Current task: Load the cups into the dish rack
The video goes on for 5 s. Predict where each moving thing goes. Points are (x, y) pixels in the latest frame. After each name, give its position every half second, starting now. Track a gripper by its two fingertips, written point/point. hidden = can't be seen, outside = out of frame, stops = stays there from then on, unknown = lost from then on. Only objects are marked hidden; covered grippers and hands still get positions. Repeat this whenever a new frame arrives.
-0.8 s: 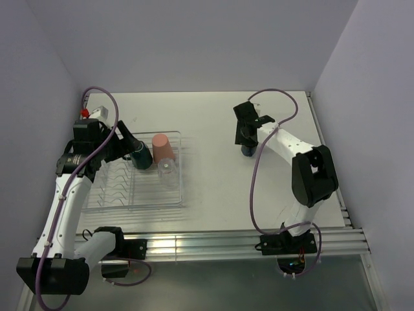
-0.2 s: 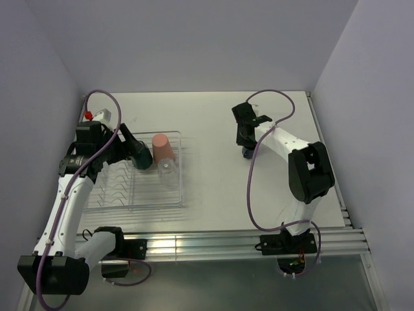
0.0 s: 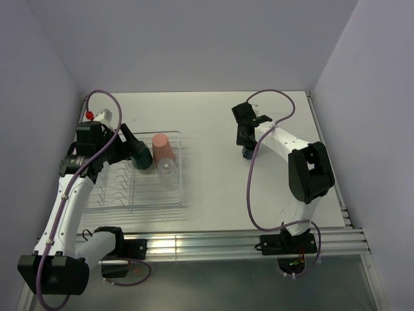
dark blue mug: (248, 152) (233, 138) (200, 145) (187, 141) (187, 142) (186, 143) (186, 143) (184, 143) (184, 143) (182, 142) (154, 144)
robot's left gripper: (127, 153)/(143, 146) (142, 149)/(156, 144) (156, 140)/(165, 138) (164, 139)/(172, 139) (164, 139)/(171, 141) (170, 144)/(173, 147) (176, 145)/(179, 148) (182, 146)/(185, 148) (184, 146)/(186, 147) (180, 144)/(185, 145) (146, 149)/(160, 145)
robot's right gripper: (245, 145)/(245, 145) (246, 130)/(246, 130) (206, 140)/(206, 140) (195, 136)/(195, 136) (195, 136)/(195, 136) (196, 137)/(196, 137) (194, 137)/(194, 137) (192, 138)/(192, 138) (192, 138)/(192, 138) (195, 133)/(198, 134) (208, 132)/(216, 134)

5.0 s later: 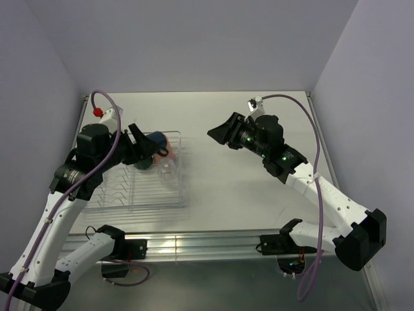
dark blue mug: (154, 144) (141, 161) (136, 172) (143, 174) (146, 175) stops
robot's left gripper: (146, 149)/(160, 145) (122, 175)/(139, 169) (126, 178)/(144, 173) (134, 178)/(150, 174) (137, 179)/(153, 176) (137, 179)/(154, 175) (137, 179)/(155, 175) (135, 177)/(155, 173) (131, 170)/(152, 165) (126, 153)/(147, 147) (148, 127)/(166, 127)
robot's right gripper: (208, 132)/(216, 134) (215, 134)/(224, 137) (214, 135)/(224, 138) (214, 136)/(224, 138) (213, 137)/(223, 139) (212, 138)/(222, 140) (211, 138)/(221, 140) (211, 138)/(221, 140) (211, 138)/(221, 141) (211, 138)/(221, 140) (225, 128)/(240, 130)

